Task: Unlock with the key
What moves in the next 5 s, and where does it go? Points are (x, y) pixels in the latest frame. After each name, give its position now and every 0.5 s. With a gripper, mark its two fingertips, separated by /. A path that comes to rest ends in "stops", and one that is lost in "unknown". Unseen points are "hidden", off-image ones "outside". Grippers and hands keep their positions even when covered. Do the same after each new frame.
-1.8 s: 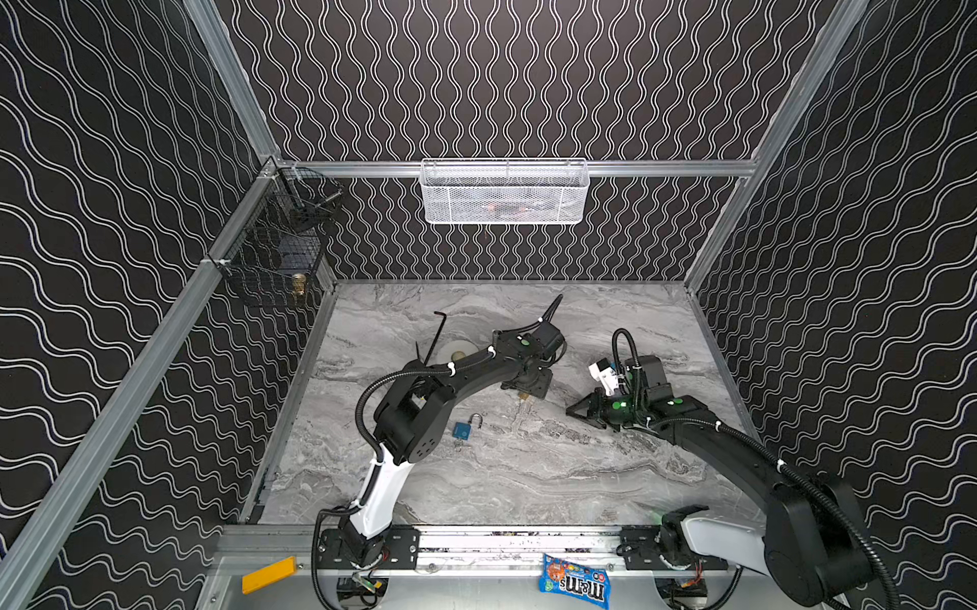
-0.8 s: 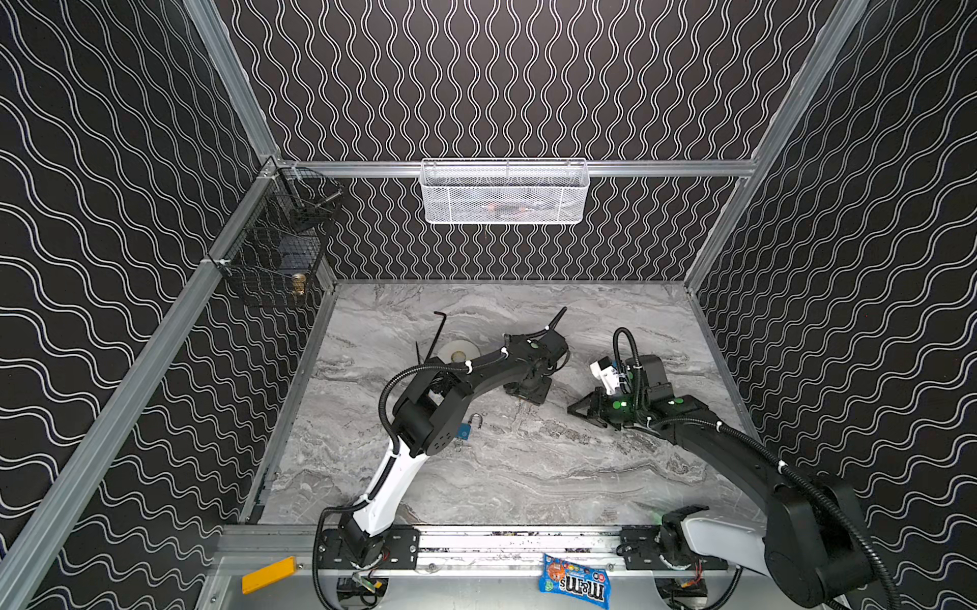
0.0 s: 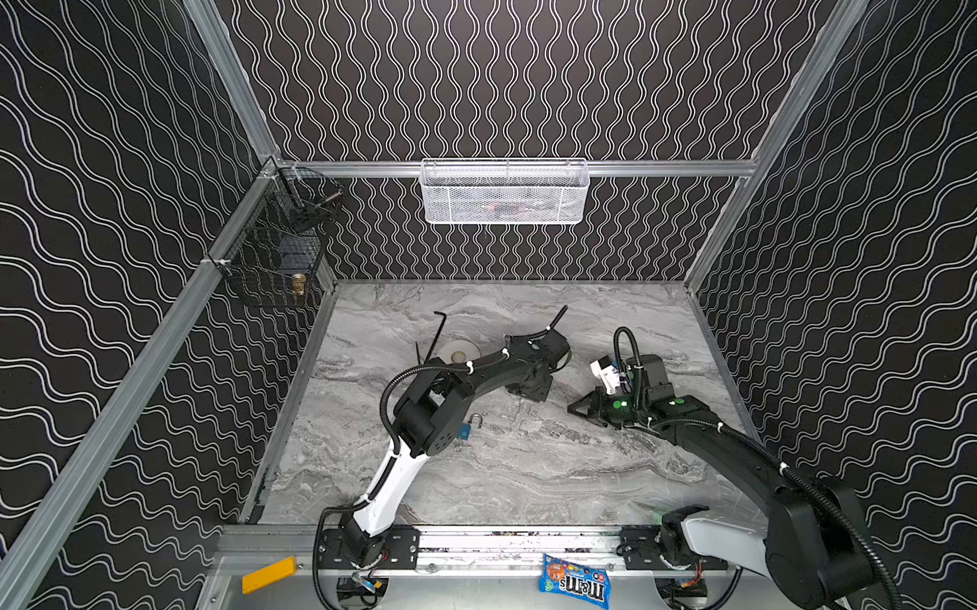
robot's left gripper: (521, 391)/(532, 395) (521, 393)/(532, 396) (519, 396)/(527, 398) (515, 392)/(523, 392) (501, 386)/(510, 383) (499, 385)/(508, 382) (501, 385)/(509, 381) (502, 385)/(510, 381) (503, 385)/(511, 382) (506, 382)/(515, 379) (512, 384)/(520, 381)
robot's right gripper: (568, 408)/(568, 408) (568, 408)/(568, 408) (568, 408)/(568, 408) (563, 409)/(563, 409) (533, 419)/(533, 419) (513, 409)/(513, 409) (507, 408)/(508, 408) (509, 405)/(510, 405) (509, 403)/(509, 403) (513, 397)/(513, 397) (516, 395)/(516, 395)

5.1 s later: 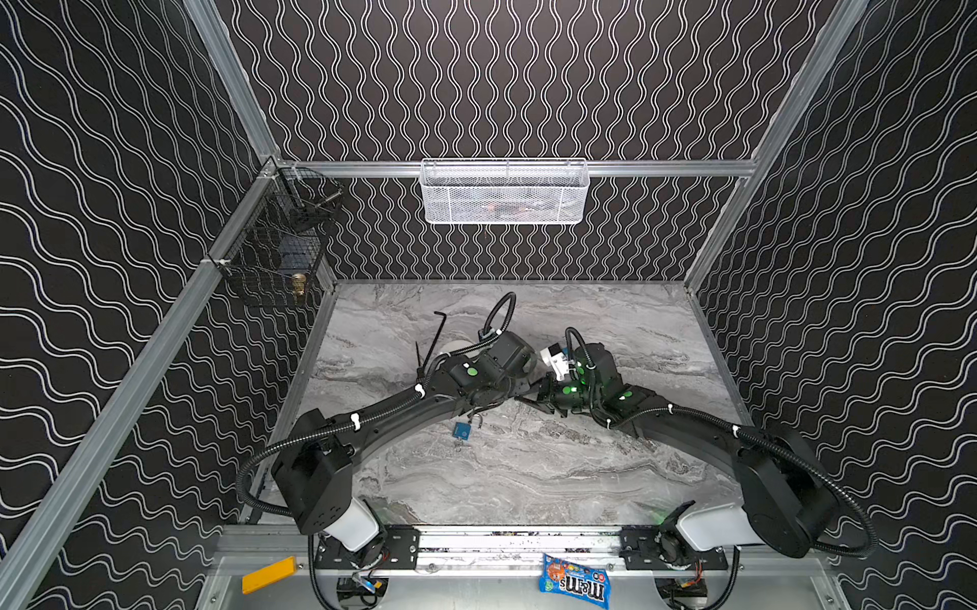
robot's left gripper: (512, 384)/(520, 380) (516, 384)/(525, 381) (511, 380)/(520, 376) (501, 379)/(509, 375) (500, 378)/(508, 373) (501, 378)/(509, 373) (503, 375)/(510, 370) (504, 366)/(510, 360) (506, 359)/(512, 353) (510, 355)/(516, 350) (507, 347)/(515, 343)
robot's right gripper: (516, 394)/(516, 394) (519, 394)/(519, 394) (515, 394)/(518, 395) (514, 388)/(517, 390) (510, 385)/(513, 387) (508, 388)/(510, 389) (508, 384)/(509, 384) (509, 373)/(509, 374) (510, 366)/(510, 367) (515, 365)/(516, 366) (516, 365)/(524, 367)

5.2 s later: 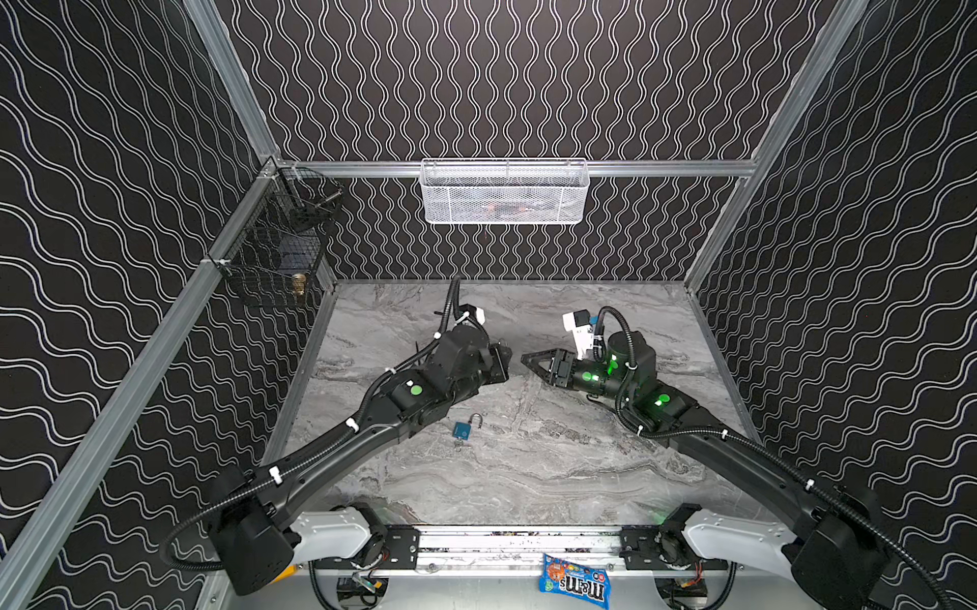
robot's left gripper: (500, 352)/(508, 350) (488, 368)/(497, 371) (488, 366)/(496, 370) (489, 363)/(497, 368) (489, 364)/(497, 369) (487, 365)/(495, 369) (489, 364)/(497, 368) (491, 373)/(499, 377) (512, 406)/(520, 409) (513, 437)/(521, 441) (513, 445)/(521, 449)
robot's right gripper: (523, 358)/(532, 360) (523, 356)/(538, 353) (502, 359)/(521, 352) (492, 355)/(514, 346) (492, 352)/(515, 343) (500, 357)/(523, 346) (505, 366)/(528, 355) (545, 366)/(569, 364) (560, 395)/(583, 397) (566, 400)/(589, 405) (571, 400)/(593, 406)

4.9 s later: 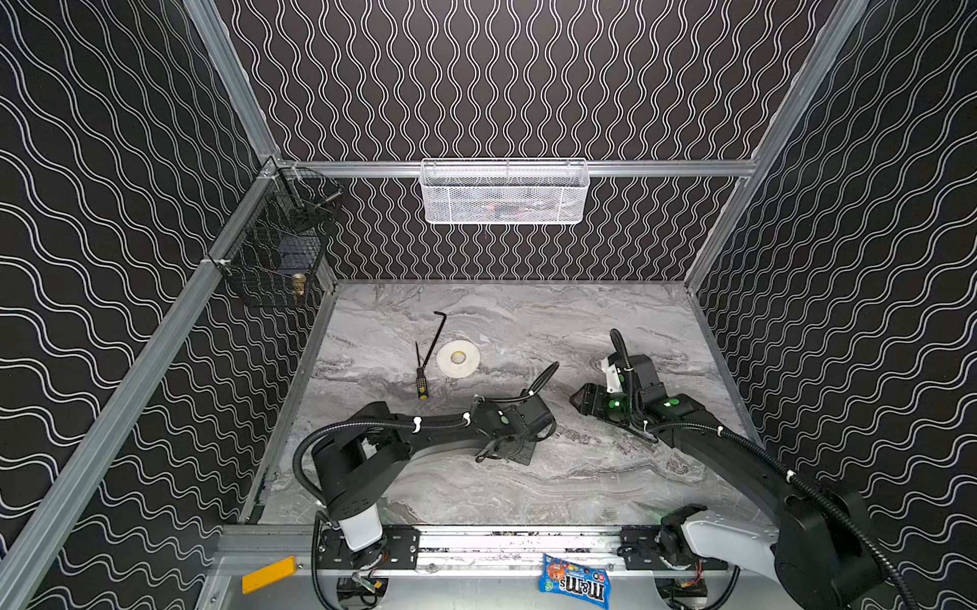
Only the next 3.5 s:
robot's left gripper: (514, 444)/(522, 447) (512, 445)/(520, 448) (509, 441)/(523, 445) (508, 436)/(529, 444) (506, 423)/(536, 431) (399, 356)/(438, 346) (343, 385)/(380, 376) (372, 372)/(408, 370)
robot's right gripper: (571, 400)/(592, 406) (571, 399)/(592, 406) (570, 397)/(591, 404) (570, 397)/(591, 404) (572, 383)/(593, 391) (624, 345)/(655, 364) (658, 370)/(693, 389) (641, 363)/(678, 371)

